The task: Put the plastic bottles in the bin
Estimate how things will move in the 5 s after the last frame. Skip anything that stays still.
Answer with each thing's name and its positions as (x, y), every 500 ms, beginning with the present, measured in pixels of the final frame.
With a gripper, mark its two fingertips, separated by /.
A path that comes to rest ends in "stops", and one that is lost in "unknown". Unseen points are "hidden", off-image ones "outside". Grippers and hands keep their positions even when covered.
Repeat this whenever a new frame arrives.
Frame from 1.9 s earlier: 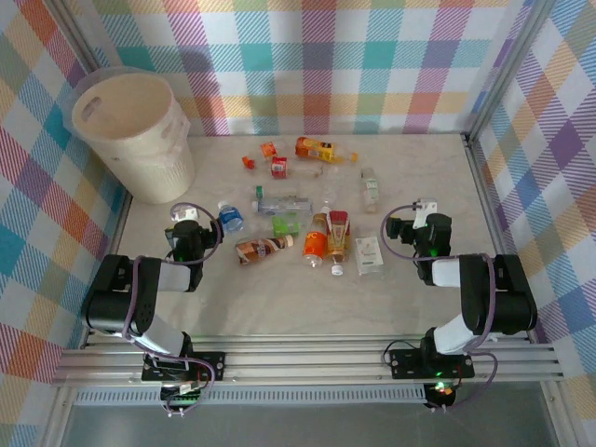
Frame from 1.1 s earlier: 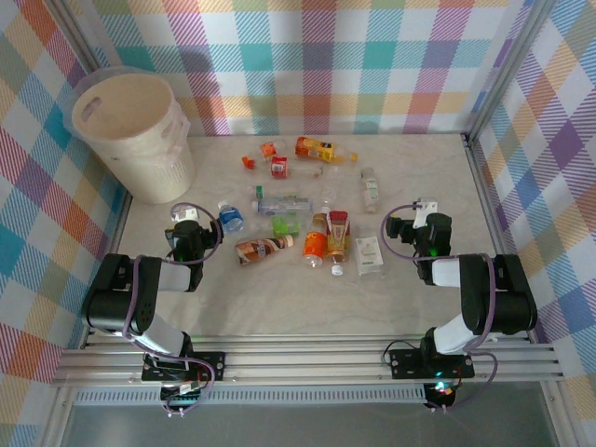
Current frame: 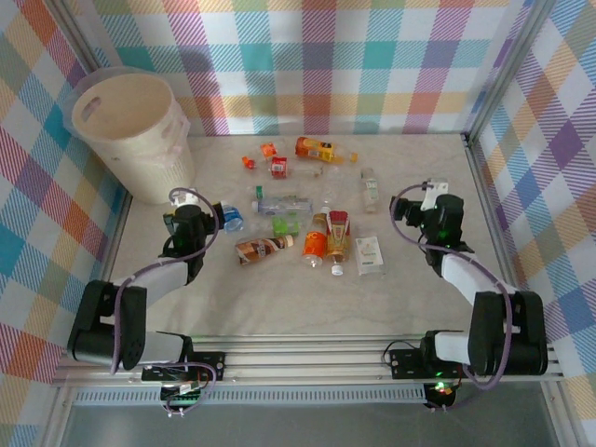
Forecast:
clear bottle with white label: (369, 252) (369, 252) (367, 251) (366, 249) (369, 239) (356, 212) (331, 206) (316, 206) (311, 206) (277, 209) (186, 132)
robot's left gripper: (179, 211)/(212, 205) (210, 214)/(236, 198) (238, 231)/(260, 215) (243, 234)/(267, 219) (251, 234)/(276, 222) (284, 226)/(306, 217) (306, 210)/(325, 205) (298, 206)/(316, 201) (300, 204)/(312, 200) (261, 199)/(276, 195) (182, 144)/(201, 137)
robot's right gripper: (397, 197)/(429, 198) (376, 222)/(403, 232) (356, 263)/(387, 264) (356, 275)/(388, 271) (361, 262)/(387, 259) (351, 243)/(377, 236) (324, 236)/(345, 224) (312, 239)/(331, 224) (309, 239)/(328, 224) (309, 232)/(334, 211) (329, 208)/(362, 199)

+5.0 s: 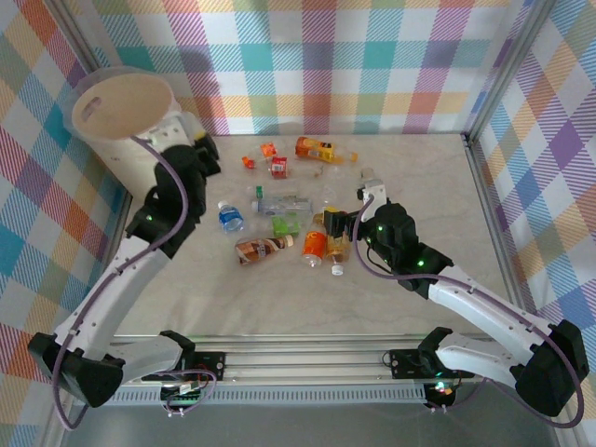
clear bottle with white label: (186, 132) hidden hidden (152, 110) (160, 111) (169, 111) hidden hidden hidden hidden hidden
white bin with plastic liner: (134, 135) (134, 135) (134, 135) (134, 135) (147, 133) (156, 132) stops
robot's left gripper: (180, 143)/(200, 136) (120, 100)/(139, 90) (117, 87)/(133, 76) (124, 93)/(138, 82) (148, 106)/(158, 96) (161, 109)/(171, 97) (170, 113)/(180, 98) (166, 113)/(180, 95) (143, 95)/(164, 72) (165, 106)/(188, 86) (200, 124)/(223, 108)
robot's right gripper: (329, 208)/(362, 199) (331, 207)/(365, 198) (333, 207)/(367, 198) (335, 208)/(369, 201) (329, 213)/(363, 204) (326, 213)/(360, 205) (326, 215)/(359, 206) (329, 213)/(362, 206) (336, 235)/(369, 236) (330, 251)/(357, 252) (329, 249)/(354, 249)

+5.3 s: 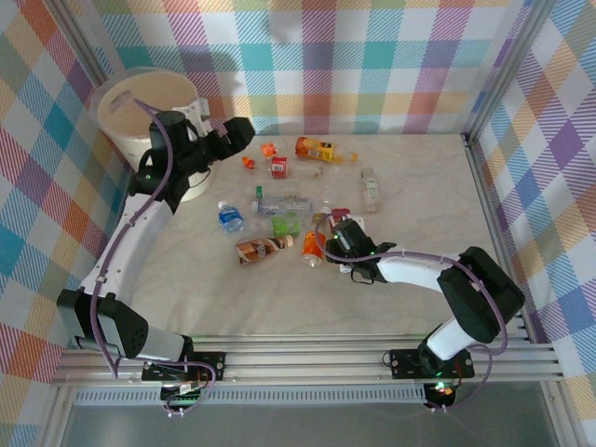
bottle with red and gold label: (342, 237) (336, 222) (324, 210) (308, 205) (301, 206) (294, 207) (262, 200) (223, 191) (180, 142) (155, 119) (136, 100)
robot's left gripper: (227, 138)/(251, 126) (244, 149)/(270, 138) (275, 184)/(300, 175) (286, 205)/(311, 195) (296, 200)/(308, 193) (288, 202)/(302, 194) (260, 197)/(276, 190) (206, 180)/(227, 175) (156, 133)/(181, 127) (106, 94)/(130, 84) (108, 93)/(128, 84)
robot's right gripper: (333, 247)/(353, 246) (337, 240)/(356, 239) (319, 232)/(336, 225) (301, 222)/(316, 213) (298, 224)/(311, 215) (290, 234)/(312, 217) (302, 221)/(329, 205) (309, 212)/(339, 199) stops

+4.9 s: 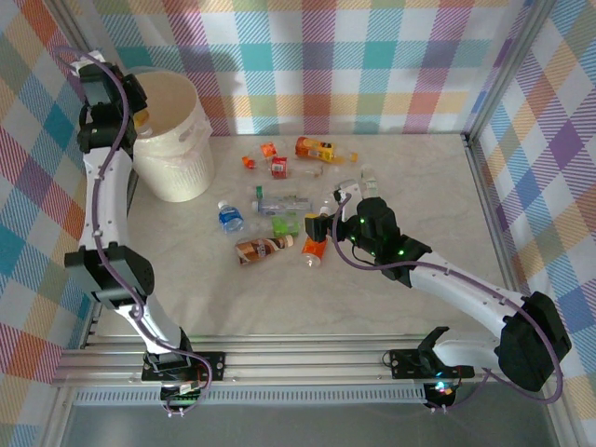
bottle with red and gold label: (135, 101) (144, 106) (151, 117) hidden hidden hidden hidden hidden hidden hidden hidden
robot's left gripper: (104, 94)/(125, 84) (124, 104)/(142, 94) (132, 116)/(152, 103) (129, 119)/(156, 100) (148, 103)/(178, 86) (201, 144)/(233, 134) (230, 214)/(262, 211) (253, 237)/(283, 243) (261, 245)/(291, 255) (260, 245)/(288, 257) (258, 257)/(278, 268)
robot's right gripper: (308, 216)/(337, 203) (311, 218)/(341, 207) (316, 215)/(347, 207) (318, 215)/(350, 208) (324, 218)/(356, 215) (332, 219)/(363, 220) stops

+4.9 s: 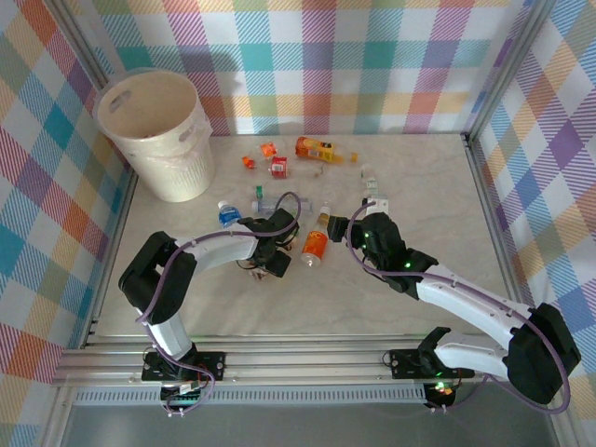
brown coffee bottle: (272, 257) (268, 248) (265, 238) (254, 223) (216, 183) (175, 119) (141, 79) (126, 78) (119, 87) hidden hidden
robot's left gripper: (257, 256)/(278, 267) (260, 258)/(277, 267) (256, 256)/(272, 263) (244, 231)/(262, 234) (213, 195)/(232, 192) (163, 132)/(183, 126) (124, 79)/(144, 73) (121, 104)/(139, 99) (102, 112)/(123, 106) (98, 118)/(127, 108) (103, 117)/(137, 101)
robot's right gripper: (335, 217)/(367, 219) (331, 221)/(364, 218) (319, 233)/(348, 219) (307, 232)/(333, 212) (298, 222)/(323, 201) (298, 221)/(324, 201) (302, 218)/(329, 200) (307, 217)/(336, 199) (310, 219)/(338, 202) (310, 219)/(339, 202) (317, 214)/(349, 202)

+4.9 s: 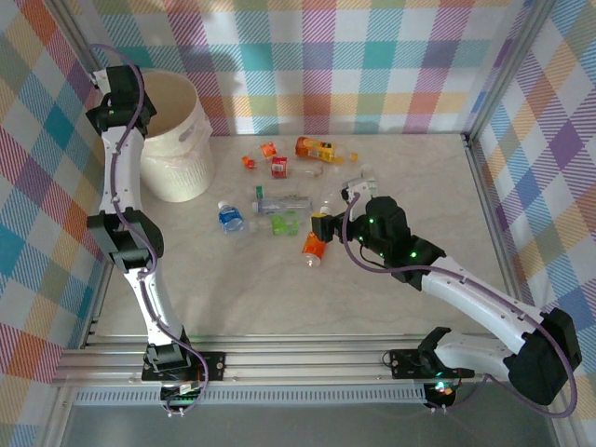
bottle with orange label and gold cap: (316, 241) (316, 241) (316, 241) (316, 241) hidden hidden (317, 242) (318, 242) (312, 224) (302, 221) (296, 213)
robot's left gripper: (101, 118)/(134, 104) (134, 113)/(166, 94) (188, 132)/(211, 115) (221, 166)/(242, 155) (218, 183)/(240, 172) (218, 184)/(240, 173) (219, 184)/(240, 173) (228, 187)/(249, 177) (256, 201)/(276, 190) (282, 209)/(298, 196) (298, 214)/(309, 206)
robot's right gripper: (315, 215)/(345, 201) (328, 217)/(361, 214) (326, 228)/(357, 233) (316, 241)/(347, 247) (301, 246)/(332, 250) (302, 248)/(328, 250) (309, 251)/(330, 252) (312, 255)/(330, 253) (308, 240)/(325, 235) (297, 238)/(312, 230) (289, 229)/(304, 221)

